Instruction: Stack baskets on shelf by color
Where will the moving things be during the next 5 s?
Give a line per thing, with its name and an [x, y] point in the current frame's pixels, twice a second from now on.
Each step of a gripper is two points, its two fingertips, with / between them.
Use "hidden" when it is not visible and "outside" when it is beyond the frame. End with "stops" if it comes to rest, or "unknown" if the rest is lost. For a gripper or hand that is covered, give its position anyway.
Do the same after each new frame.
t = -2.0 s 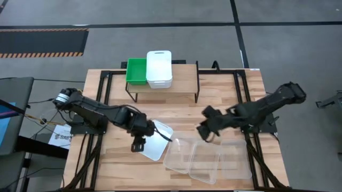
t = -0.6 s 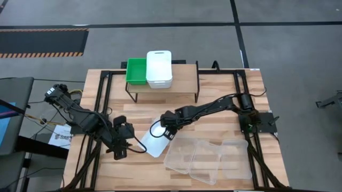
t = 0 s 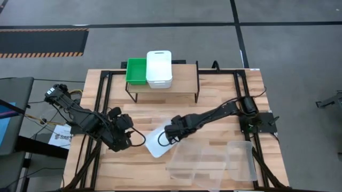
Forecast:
white plastic basket: [163, 139] [162, 134] [163, 134] [163, 135] [157, 131] [149, 124] [149, 128] [150, 128] [151, 128] [156, 129] [155, 134]
robot's left gripper: [132, 124]/[134, 131] [143, 132]/[144, 139] [147, 145]/[144, 152] [152, 144]/[149, 150] [141, 139]/[141, 140] [132, 130]/[132, 130] [137, 133]/[132, 134] [152, 132]/[150, 142] [159, 130]/[158, 138] [157, 138]/[156, 140] [145, 135]/[145, 136]
robot's right gripper: [179, 135]/[180, 135] [178, 130]/[181, 128] [176, 130]/[182, 126] [179, 130]/[185, 127] [181, 123]/[187, 120] [180, 120]/[186, 117] [181, 120]/[186, 117] [183, 123]/[188, 119] [197, 126]/[202, 122] [209, 135]/[215, 131] [216, 142]/[221, 139]

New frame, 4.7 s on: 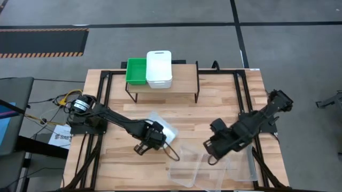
white plastic basket: [159, 131] [153, 136] [146, 141] [141, 145] [141, 145] [141, 145] [141, 145] [144, 143] [148, 141] [148, 142] [162, 131]
robot's left gripper: [153, 141]/[153, 142] [140, 136]/[140, 136] [131, 149]/[128, 150] [141, 155]/[139, 162] [146, 159]/[146, 167] [148, 159]/[148, 167] [149, 161]/[148, 168] [150, 158]/[150, 165] [150, 160]/[150, 160] [146, 163]/[146, 163] [159, 149]/[159, 149]
robot's right gripper: [214, 139]/[220, 136] [216, 144]/[222, 141] [214, 149]/[219, 144] [216, 151]/[220, 146] [214, 153]/[218, 148] [213, 156]/[216, 151] [211, 156]/[215, 151] [210, 160]/[214, 154] [210, 160]/[213, 154] [205, 154]/[209, 149] [206, 150]/[208, 145]

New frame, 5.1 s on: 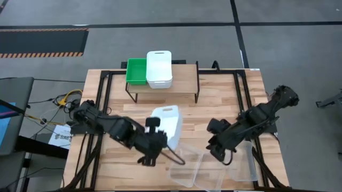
white plastic basket: [165, 129] [162, 91] [159, 60] [157, 52] [157, 55] [157, 56] [158, 56] [159, 57] [160, 58] [159, 56] [157, 57]
robot's left gripper: [163, 144]/[163, 144] [170, 115]/[170, 115] [162, 79]/[162, 79] [163, 67]/[163, 67] [161, 71]/[161, 71] [158, 75]/[158, 75] [157, 73]/[157, 73] [155, 73]/[155, 73] [151, 71]/[151, 71] [153, 71]/[153, 71] [153, 73]/[153, 73]
robot's right gripper: [207, 149]/[209, 144] [217, 133]/[219, 128] [215, 107]/[219, 102] [222, 87]/[226, 82] [229, 79]/[233, 74] [228, 78]/[232, 73] [227, 76]/[231, 71] [227, 75]/[231, 70] [226, 75]/[230, 70] [226, 73]/[230, 68] [224, 75]/[228, 70]

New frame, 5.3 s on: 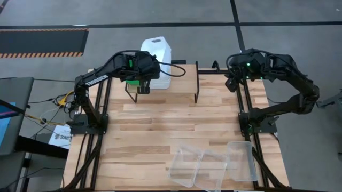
robot's left gripper: [150, 73]/[150, 73] [151, 74]/[151, 74] [151, 70]/[151, 70] [153, 71]/[153, 71] [154, 73]/[154, 73] [152, 72]/[152, 72] [151, 66]/[151, 71] [152, 63]/[151, 69] [152, 64]/[152, 69] [155, 62]/[155, 68] [157, 65]/[156, 71]
robot's right gripper: [224, 76]/[228, 71] [224, 76]/[228, 71] [223, 76]/[227, 71] [223, 76]/[227, 71] [222, 75]/[226, 70] [222, 75]/[226, 70] [221, 74]/[225, 69] [196, 62]/[199, 57] [177, 58]/[180, 54] [172, 57]/[175, 53] [172, 57]/[175, 53]

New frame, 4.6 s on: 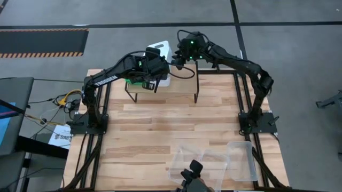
robot's left gripper: [156, 63]/[155, 69] [157, 63]/[157, 69] [156, 63]/[155, 69] [155, 56]/[153, 62] [148, 50]/[151, 56] [147, 54]/[152, 58] [142, 51]/[148, 54] [148, 49]/[153, 52] [163, 74]/[165, 79] [167, 110]/[167, 116] [185, 129]/[184, 135]
robot's right gripper: [172, 56]/[175, 53] [172, 57]/[175, 53] [172, 57]/[174, 52] [170, 63]/[172, 59] [170, 62]/[172, 58] [169, 62]/[171, 58] [171, 56]/[173, 52] [170, 64]/[172, 60] [197, 71]/[199, 66] [212, 108]/[216, 105] [213, 138]/[217, 133]

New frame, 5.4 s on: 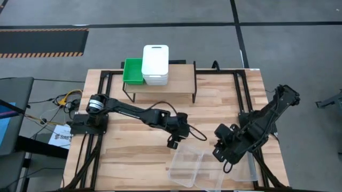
clear plastic basket: [185, 165] [185, 165] [184, 163] [187, 137] [190, 111] [186, 87] [181, 63] [181, 66] [182, 69] stops
robot's left gripper: [188, 132]/[186, 138] [187, 137]/[185, 142] [184, 142]/[183, 144] [180, 134]/[180, 134] [182, 102]/[182, 102] [177, 48]/[177, 48] [172, 45]/[172, 45] [173, 52]/[173, 52] [173, 50]/[173, 55] [163, 32]/[166, 39] [152, 38]/[154, 43]
robot's right gripper: [214, 146]/[218, 142] [215, 147]/[219, 142] [215, 147]/[219, 142] [215, 147]/[219, 142] [215, 145]/[219, 140] [218, 131]/[222, 127] [210, 127]/[215, 124] [208, 123]/[213, 120] [208, 121]/[213, 118] [200, 80]/[205, 77] [198, 71]/[203, 68]

